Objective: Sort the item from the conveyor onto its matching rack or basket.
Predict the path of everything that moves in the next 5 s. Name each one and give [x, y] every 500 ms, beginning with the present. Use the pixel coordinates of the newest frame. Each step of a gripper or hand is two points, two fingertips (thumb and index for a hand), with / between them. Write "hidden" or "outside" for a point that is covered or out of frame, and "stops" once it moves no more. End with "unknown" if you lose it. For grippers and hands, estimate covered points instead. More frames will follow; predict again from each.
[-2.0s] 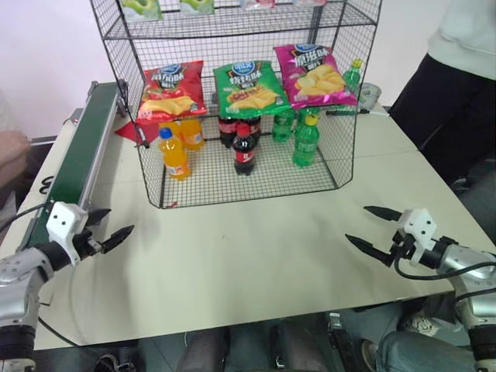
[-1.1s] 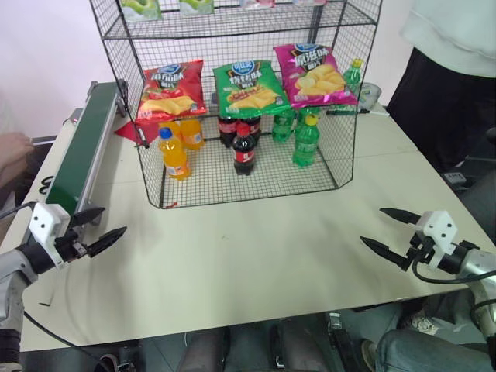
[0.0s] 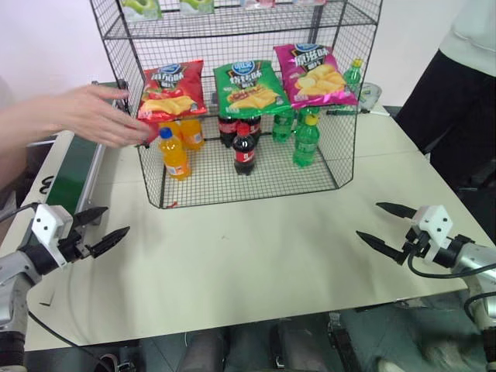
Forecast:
red chip bag: [171, 91] [74, 75] [61, 76] [90, 92] [90, 108] [81, 126] [70, 151] [57, 179] [43, 210] [32, 229] [46, 224]
left gripper: [109, 207]/[130, 226] [110, 209]/[132, 229] [106, 211]/[130, 231] [101, 211]/[127, 232] [72, 224]/[96, 249] [26, 239]/[47, 264] [14, 238]/[36, 261] [23, 244]/[45, 266] [21, 248]/[42, 266] [31, 253]/[37, 261] [44, 240]/[47, 246]
right gripper: [376, 203]/[356, 231] [375, 204]/[355, 231] [368, 203]/[349, 230] [360, 201]/[342, 229] [341, 205]/[326, 235] [317, 214]/[307, 250] [301, 217]/[296, 259] [300, 214]/[294, 255] [302, 213]/[295, 252] [304, 212]/[297, 251] [307, 209]/[298, 246]
human hand: [129, 93]/[151, 129] [60, 71]/[68, 84] [43, 85]/[48, 91] [85, 103]/[84, 110] [62, 110]/[62, 119] [9, 121]/[14, 132] stops

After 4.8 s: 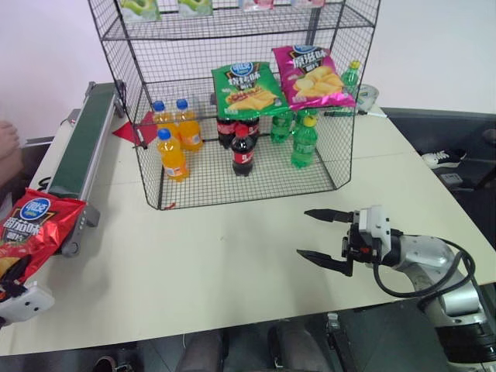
red chip bag: [29, 236] [71, 207] [115, 165] [145, 107] [153, 87] [160, 79] [173, 86] [166, 86] [161, 86] [165, 88] [169, 90]
left gripper: [31, 255]/[34, 261] [63, 217]/[67, 222] [99, 167]/[102, 172] [126, 107]/[130, 112] [132, 86]/[136, 89] [145, 74]/[149, 77] [167, 85]/[171, 88] [162, 83]/[166, 87] [161, 81]/[165, 85] [168, 82]/[173, 88] [171, 81]/[177, 92]
right gripper: [304, 212]/[296, 250] [311, 204]/[301, 240] [320, 193]/[308, 227] [328, 180]/[312, 213] [326, 174]/[308, 205] [325, 171]/[308, 203] [325, 173]/[308, 204] [324, 175]/[306, 205] [322, 175]/[304, 205] stops

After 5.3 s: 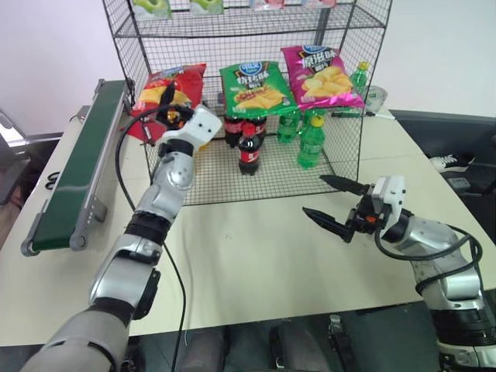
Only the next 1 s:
left gripper: [173, 81]/[180, 94] [168, 105]/[202, 132] [148, 165]/[182, 184]

